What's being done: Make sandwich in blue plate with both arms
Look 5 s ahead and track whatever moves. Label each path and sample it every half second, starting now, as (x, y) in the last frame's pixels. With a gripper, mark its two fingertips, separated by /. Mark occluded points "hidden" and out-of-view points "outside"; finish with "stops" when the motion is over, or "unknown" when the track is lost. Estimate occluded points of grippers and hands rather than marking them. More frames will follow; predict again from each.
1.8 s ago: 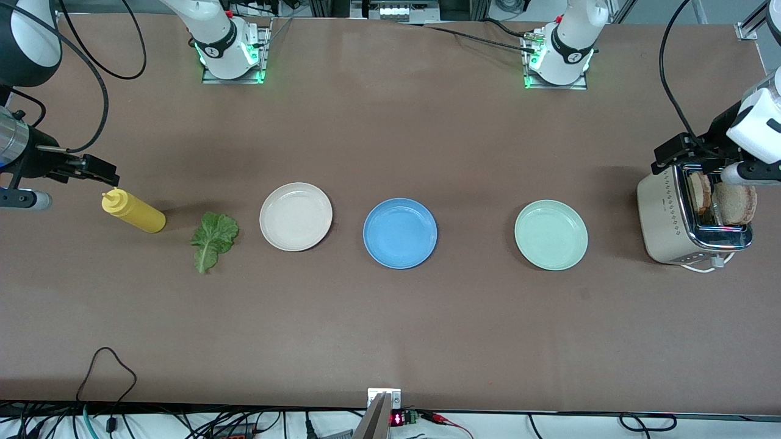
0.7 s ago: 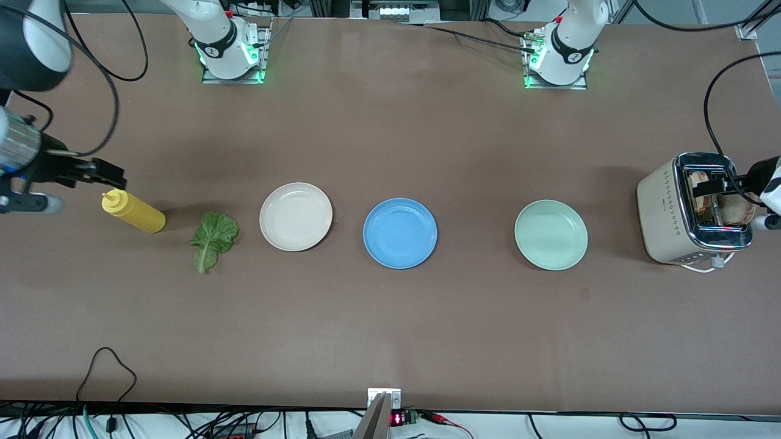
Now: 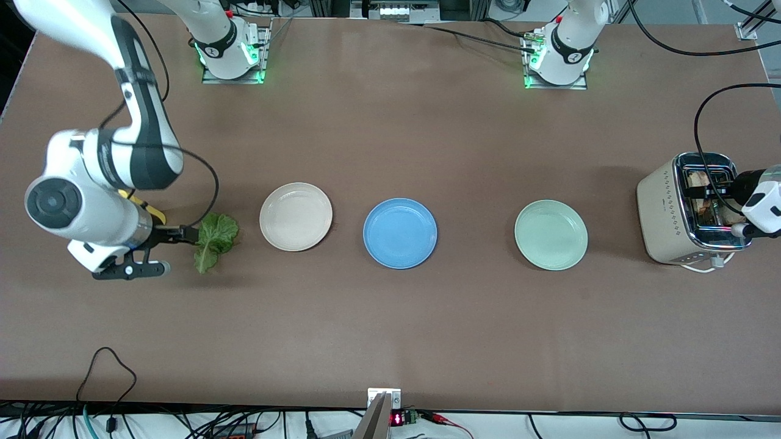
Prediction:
green lettuce leaf: (214, 239) (214, 239) (214, 239) (216, 239) (219, 238) (234, 232) (264, 225) (293, 221) (319, 220) (364, 222) (396, 225)
bread slice: (698, 194) (704, 192) (703, 180) (566, 192) (438, 206) (407, 217) (396, 225) (398, 229) (401, 233) stops
robot's left gripper: (687, 193)/(709, 191) (710, 187)/(713, 187) (722, 168)/(726, 169) (561, 184)/(564, 185) (442, 197)/(445, 197) (403, 207)/(406, 207) (401, 218)/(404, 218) (402, 219)/(405, 219) (412, 233)/(433, 233) (464, 248)/(494, 249) (601, 250)/(642, 251)
robot's right gripper: (150, 243)/(189, 242) (169, 252)/(203, 255) (182, 251)/(214, 257) (196, 253)/(210, 255) (202, 255)/(204, 255) (207, 247)/(209, 248) (242, 240)/(244, 241) (273, 232)/(275, 233) (285, 229)/(287, 230) (343, 222)/(344, 224) (379, 227)/(380, 228)

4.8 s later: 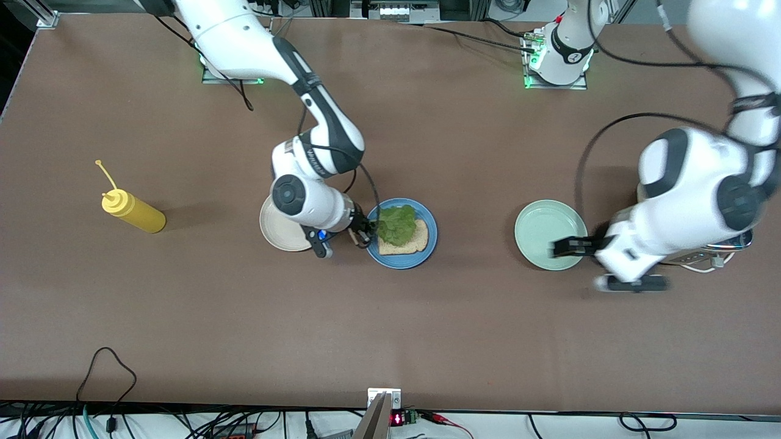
robot's left gripper: (551, 254)/(587, 254) (641, 230)/(687, 230) (656, 209)/(705, 209) (651, 199)/(697, 197) (664, 201)/(713, 199) (664, 185)/(713, 183) (663, 185)/(712, 183) (658, 185)/(707, 183) (656, 185)/(704, 183) (652, 189)/(699, 188) (651, 189)/(697, 188)
robot's right gripper: (369, 225)/(369, 226) (377, 223)/(384, 233) (347, 221)/(366, 247) (264, 218)/(291, 240) (161, 189)/(196, 195) (78, 166)/(109, 148) (65, 183)/(89, 154) (83, 196)/(100, 166) (98, 202)/(113, 173) (121, 218)/(136, 189) (117, 238)/(134, 210)

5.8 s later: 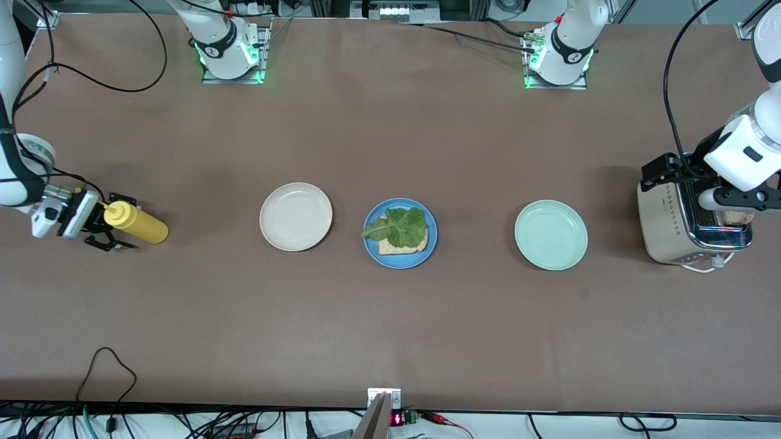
yellow squeeze bottle: (135, 222) (136, 222) (140, 227) (143, 236) (135, 238) (187, 221) (274, 206) (317, 194) (337, 195) (331, 205) (272, 199)
robot's left gripper: (643, 187)/(692, 190) (662, 189)/(711, 189) (672, 178)/(721, 177) (672, 177)/(722, 176) (676, 178)/(725, 176) (685, 179)/(731, 176) (686, 187)/(730, 182) (714, 197)/(754, 193) (730, 199)/(769, 204) (722, 200)/(754, 205) (729, 202)/(741, 204)
robot's right gripper: (134, 244)/(149, 216) (145, 247)/(159, 218) (152, 248)/(164, 222) (157, 254)/(166, 233) (142, 255)/(154, 232) (184, 239)/(200, 215) (244, 219)/(260, 197) (284, 203)/(297, 183) (303, 203)/(314, 185) (300, 211)/(311, 194) (235, 218)/(249, 197)

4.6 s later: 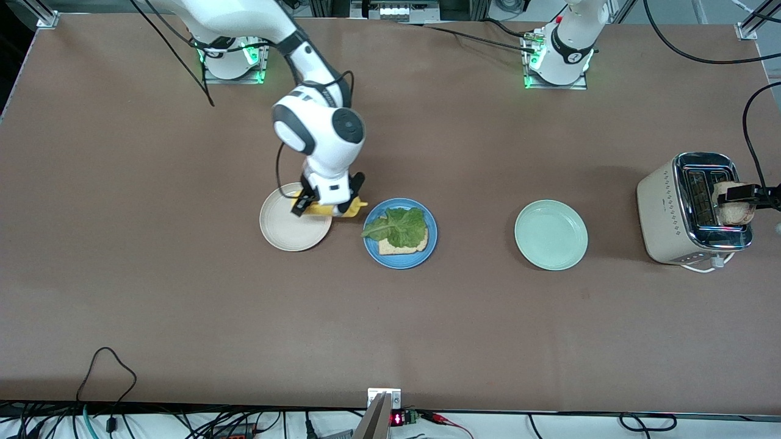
yellow squeeze bottle: (331, 206) (266, 199) (198, 192) (152, 191) (150, 199) (150, 203) (153, 204) stops
bread slice: (732, 202) (735, 199) (724, 182) (646, 165) (490, 188) (418, 204) (402, 214) (390, 223) (398, 225) (403, 224) (405, 224)
robot's left gripper: (721, 200)/(753, 205) (732, 203)/(741, 205) (765, 173)/(771, 175) (643, 156)/(649, 158) (474, 186)/(479, 188) (410, 209)/(414, 210) (395, 219)/(398, 220) (396, 223)/(399, 223) (410, 226)/(413, 226) (412, 225)/(430, 226) (415, 220)/(444, 225)
robot's right gripper: (296, 214)/(307, 196) (228, 216)/(242, 195) (176, 213)/(189, 188) (138, 212)/(147, 188) (151, 218)/(157, 195) (165, 220)/(170, 199) (167, 222)/(172, 201) (164, 228)/(172, 199) (162, 231)/(170, 201) (155, 232)/(164, 202) (145, 230)/(155, 201)

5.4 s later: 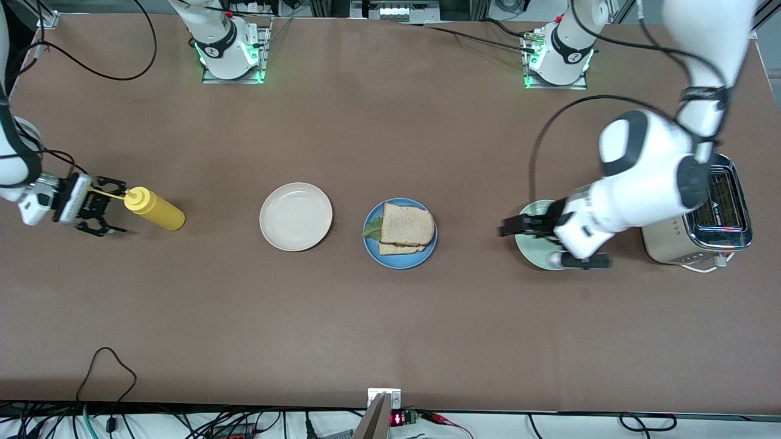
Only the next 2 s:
robot's left gripper: (499, 232)/(531, 234) (583, 236)/(626, 237) (662, 211)/(711, 208) (665, 160)/(715, 158) (663, 149)/(712, 146)
robot's right gripper: (125, 229)/(137, 199) (46, 232)/(71, 201) outside/(32, 189) (26, 198)/(72, 175) (50, 158)/(99, 150)

